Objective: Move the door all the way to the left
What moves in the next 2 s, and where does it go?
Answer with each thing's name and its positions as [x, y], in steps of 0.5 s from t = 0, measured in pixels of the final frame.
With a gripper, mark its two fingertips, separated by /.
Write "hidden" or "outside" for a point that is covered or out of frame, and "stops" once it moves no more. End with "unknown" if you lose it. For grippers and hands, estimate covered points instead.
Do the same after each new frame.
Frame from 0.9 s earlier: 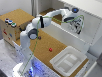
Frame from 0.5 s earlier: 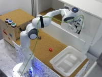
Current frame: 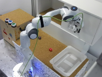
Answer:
white sliding cabinet door: [79, 24] [78, 23] [74, 21] [70, 19] [66, 17]
gripper: [77, 26]/[75, 25] [75, 25]/[74, 25] [71, 23]/[70, 23] [67, 21]/[66, 20] [63, 19]/[62, 19]

